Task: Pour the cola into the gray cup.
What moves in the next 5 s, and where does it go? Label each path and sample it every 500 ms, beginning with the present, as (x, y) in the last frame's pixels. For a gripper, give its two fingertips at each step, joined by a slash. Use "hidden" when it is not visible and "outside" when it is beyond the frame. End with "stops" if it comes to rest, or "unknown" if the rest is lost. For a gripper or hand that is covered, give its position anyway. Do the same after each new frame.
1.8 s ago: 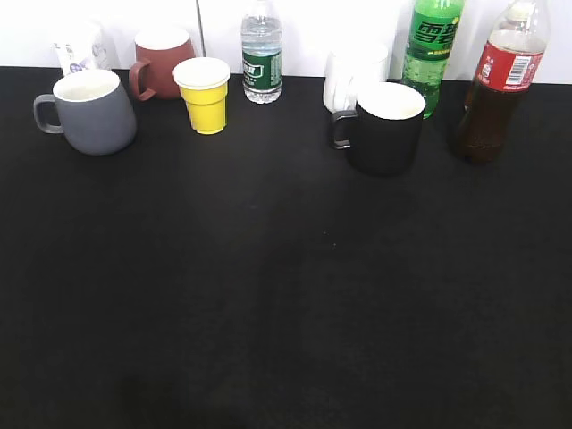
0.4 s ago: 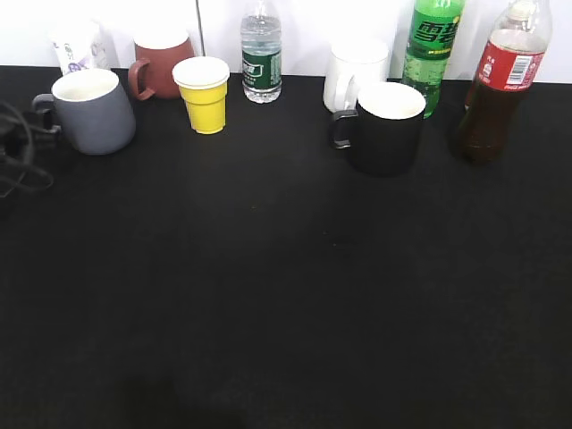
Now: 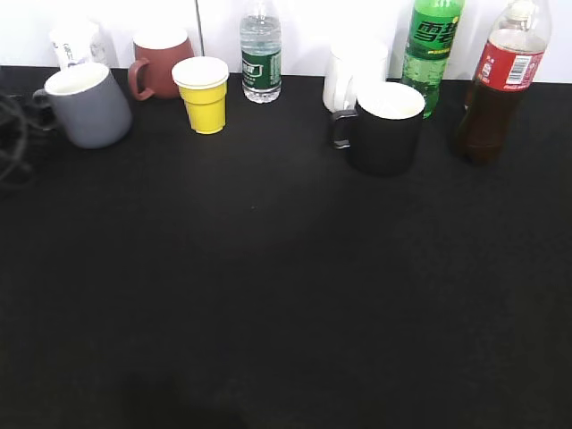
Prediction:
gray mug: (86, 105) (93, 103) (88, 134) (79, 164) (74, 158) (74, 159) (93, 174) (130, 180) (159, 187) (169, 201) (169, 206)
cola bottle: (500, 82) (500, 82) (500, 82) (500, 82) (500, 82) (500, 79) (424, 49) (331, 48) (297, 68) (288, 67) (286, 58)
robot's left gripper: (31, 106)/(58, 111) (57, 95)/(68, 97) (32, 76)/(35, 77) (36, 134)/(39, 136) (30, 131)/(34, 132) (30, 131)/(34, 132) (42, 137)/(46, 139) (107, 130)/(110, 132) (141, 141)/(144, 143) (137, 154)/(139, 157) (136, 154)/(139, 156)
robot's right gripper: outside outside outside outside/(552, 50) (485, 109)/(536, 107) (464, 101)/(493, 97) (444, 33)/(478, 20) (299, 76)/(318, 40) (303, 75)/(313, 35) (312, 57)/(317, 18) (310, 33)/outside

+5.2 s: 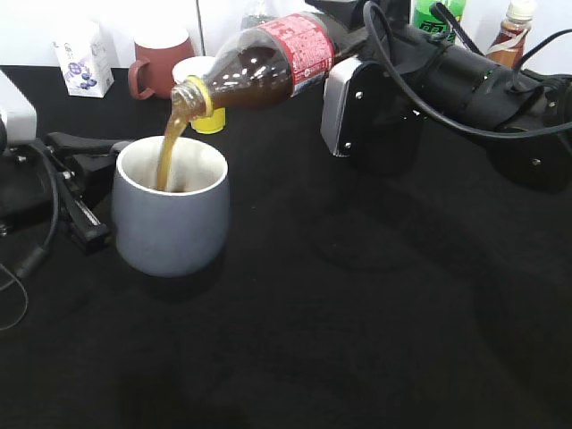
gray mug: (169, 206) (169, 205) (161, 181) (154, 158) (122, 127) (91, 102) (94, 107) stops
cola bottle: (286, 56) (288, 57) (373, 45) (457, 34) (504, 46) (534, 60) (531, 59) (507, 72) (496, 78) stops
robot's left gripper: (136, 154)/(139, 156) (136, 154)/(139, 156) (132, 138)/(136, 141) (120, 116)/(124, 118) (38, 96)/(42, 97) (58, 96)/(62, 97) (44, 111)/(64, 115) outside/(12, 112) (3, 108)/(29, 115) outside outside
robot's right gripper: (310, 33)/outside (310, 33)/outside (307, 35)/outside outside (488, 79)/(523, 78) (488, 78)/(524, 76) (489, 75)/(525, 73) (482, 86)/(510, 85) (462, 105)/(506, 103) (497, 249)/(560, 242) outside

